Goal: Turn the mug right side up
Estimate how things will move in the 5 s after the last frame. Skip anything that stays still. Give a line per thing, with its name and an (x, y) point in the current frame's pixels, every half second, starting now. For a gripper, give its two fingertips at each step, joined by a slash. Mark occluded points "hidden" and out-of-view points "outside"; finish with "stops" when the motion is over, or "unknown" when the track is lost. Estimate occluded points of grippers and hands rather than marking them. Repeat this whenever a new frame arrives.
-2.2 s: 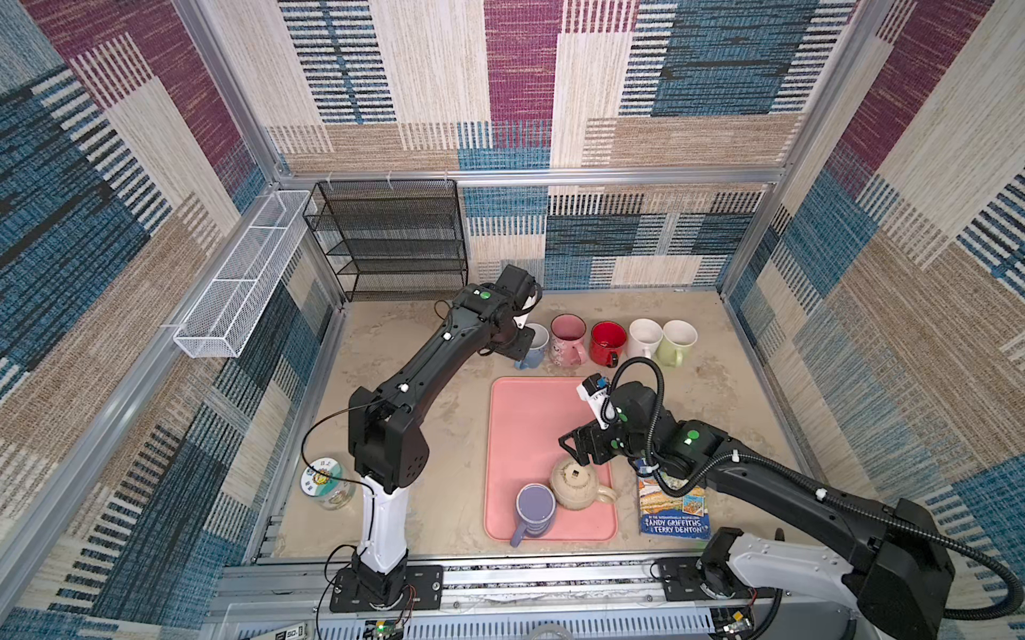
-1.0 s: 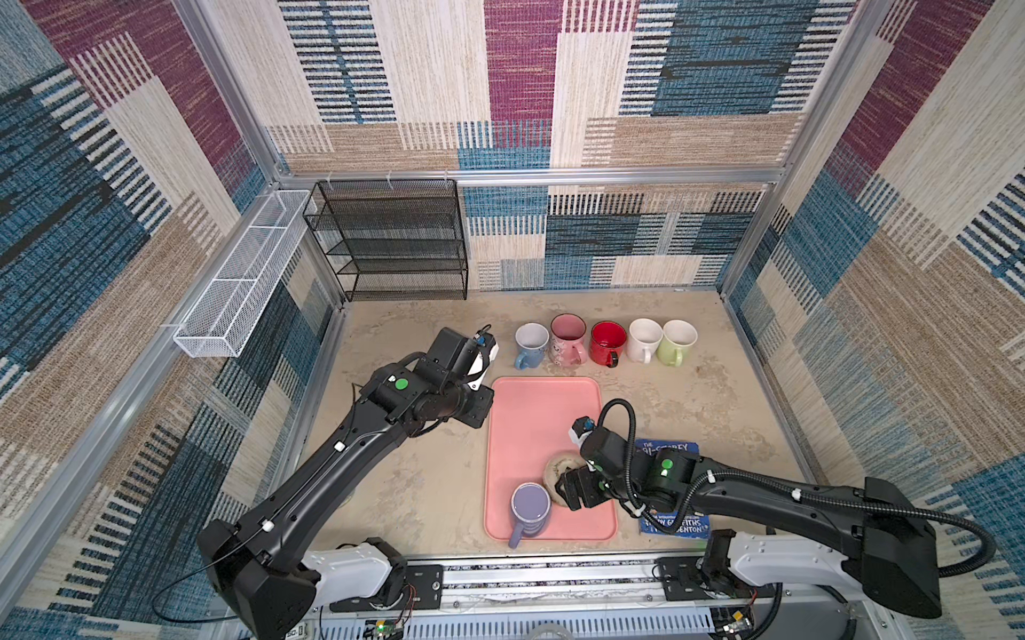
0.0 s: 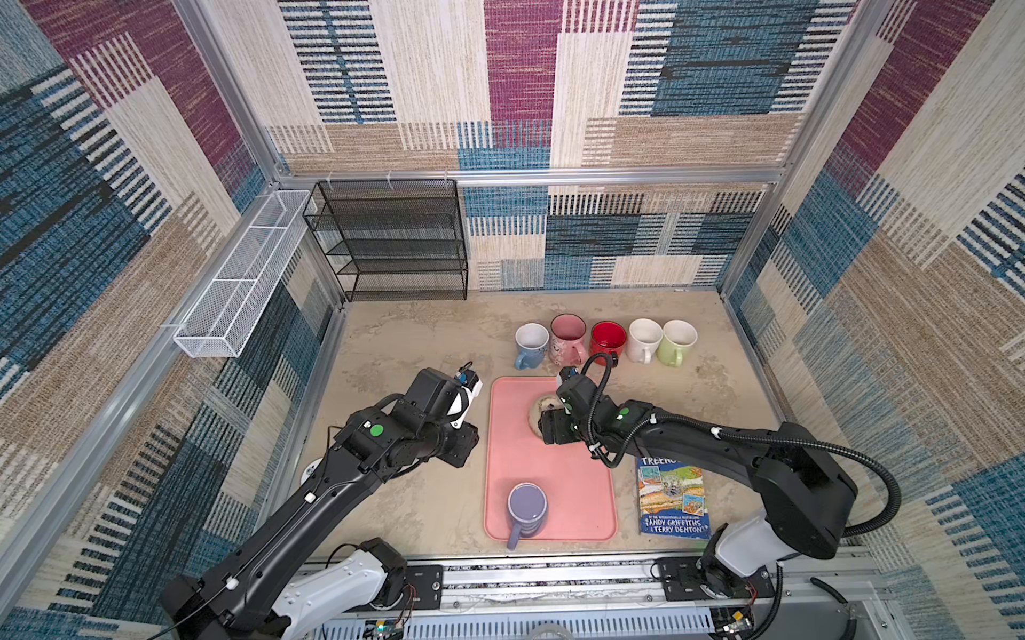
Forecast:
robot's right gripper: (541, 425)/(574, 420) (549, 447)/(582, 436) (536, 462)/(568, 447) (538, 456)/(566, 442) (553, 451)/(579, 438) (565, 450)/(587, 439) (559, 449)/(581, 438) (546, 445)/(570, 437) (556, 448)/(570, 443) (558, 441)/(570, 437) (563, 436)/(569, 434)

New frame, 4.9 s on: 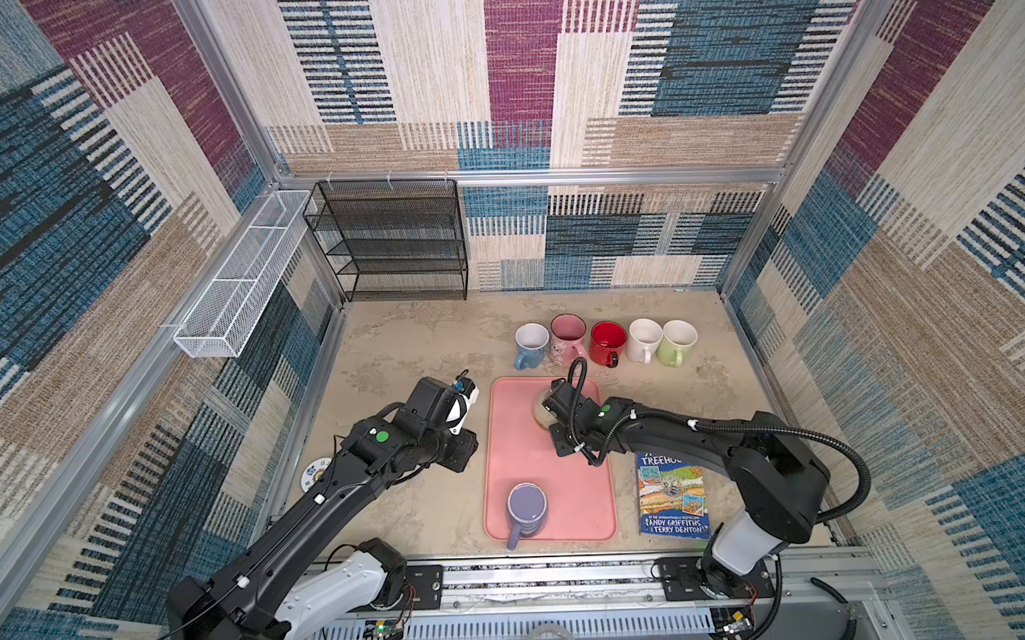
beige mug: (554, 411) (553, 406) (551, 398) (548, 381) (546, 370) (544, 367) (543, 363) (540, 365) stops
robot's left gripper: (459, 440)/(476, 447) (465, 437)/(482, 444) (482, 434)/(497, 437) (515, 418)/(525, 420) (535, 399)/(540, 401) (546, 398)/(548, 399) (549, 395)/(550, 396) (548, 396)/(550, 396) (539, 405)/(541, 405) stops
robot's right gripper: (563, 437)/(567, 436) (562, 432)/(569, 430) (559, 427)/(564, 425) (558, 406)/(561, 405) (556, 399)/(557, 398) stops

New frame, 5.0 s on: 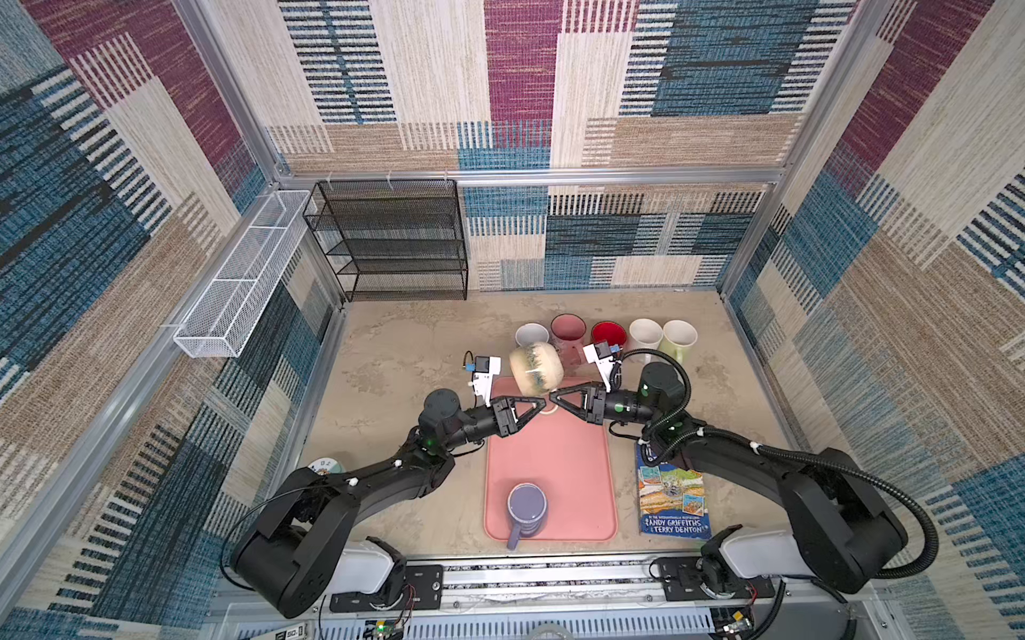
beige mug: (536, 370) (541, 370) (535, 372) (516, 379) (495, 375) (478, 364) (480, 350) (485, 345) (489, 346) stops
robot's left gripper: (541, 402)/(545, 403) (546, 402)/(548, 402) (544, 404)/(546, 404) (520, 411)/(523, 410) (496, 406)/(502, 405) (473, 394)/(480, 393) (472, 376)/(480, 376) (477, 365)/(484, 365) (480, 368)/(487, 368) (484, 368)/(491, 369) (486, 372)/(495, 374)
robot's right gripper: (550, 397)/(551, 396) (550, 399)/(551, 398) (551, 401)/(551, 400) (551, 406)/(556, 399) (557, 404)/(569, 397) (567, 411)/(581, 403) stops

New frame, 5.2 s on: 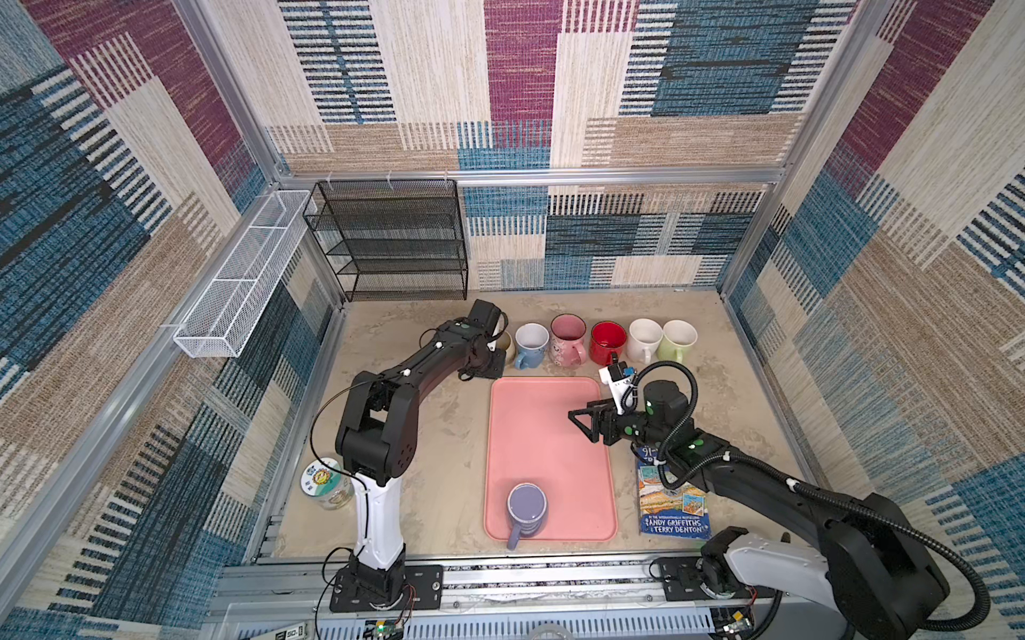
purple mug: (527, 510) (527, 510) (527, 510) (526, 510) (517, 501) (508, 478) (511, 463) (520, 455) (532, 441) stops
robot's left gripper: (485, 370)/(497, 372) (474, 367)/(494, 369) (466, 386)/(490, 389) (457, 394)/(482, 398) (454, 399)/(479, 403) (464, 421)/(476, 423) (481, 465)/(482, 465) (514, 472)/(515, 472) (547, 447)/(548, 448) (508, 445)/(518, 448) (482, 450)/(498, 454)
robot's right gripper: (569, 415)/(587, 406) (561, 449)/(582, 431) (557, 491)/(580, 465) (549, 523)/(570, 491) (530, 515)/(555, 484) (526, 479)/(556, 458) (529, 470)/(555, 452) (551, 457)/(568, 450) (563, 457)/(581, 451) (554, 446)/(569, 437) (546, 453)/(561, 443)

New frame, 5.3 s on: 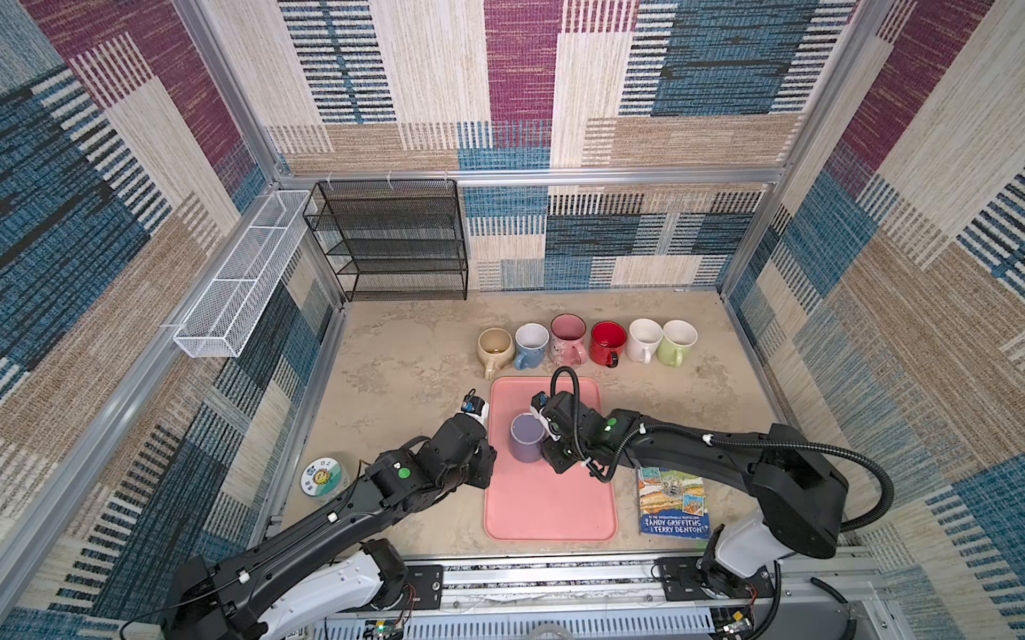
purple mug: (528, 437) (530, 431) (531, 425) (531, 414) (530, 393) (529, 389) (528, 390) (530, 392) (529, 393) (519, 388) (511, 390)
robot's left gripper: (479, 451)/(495, 455) (477, 454)/(493, 458) (475, 457)/(491, 461) (494, 466)/(510, 470) (518, 441)/(529, 446) (524, 424)/(533, 430) (532, 419)/(536, 424) (534, 421)/(537, 425) (533, 422)/(534, 424) (525, 418)/(527, 420) (515, 420)/(517, 422)
robot's right gripper: (542, 454)/(556, 444) (542, 452)/(551, 445) (547, 449)/(551, 446) (543, 436)/(548, 433) (541, 415)/(544, 412) (541, 417)/(541, 414) (541, 419)/(541, 416) stops

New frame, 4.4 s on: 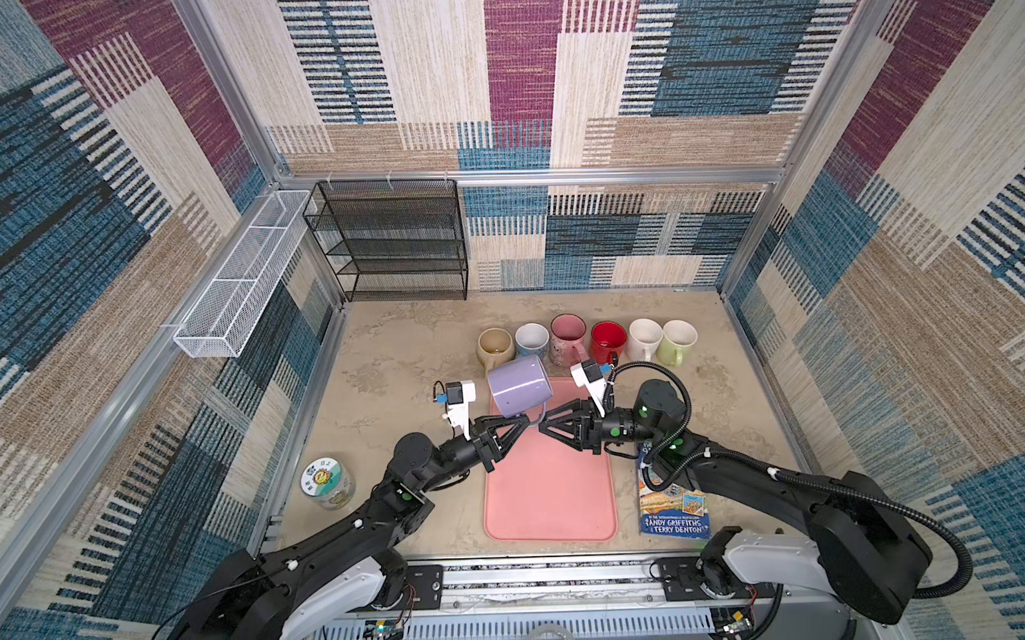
purple mug: (519, 387) (517, 389) (486, 397) (464, 389) (456, 365) (451, 346) stops
robot's left gripper: (525, 417)/(527, 419) (521, 419)/(523, 421) (481, 427)/(486, 427) (453, 424)/(459, 424) (442, 387)/(448, 388) (434, 365)/(440, 366) (438, 362)/(443, 364) (441, 365)/(446, 367) stops
robot's right gripper: (540, 427)/(540, 419) (539, 426)/(540, 413) (539, 423)/(542, 410) (544, 419)/(552, 406) (553, 430)/(563, 417) stops

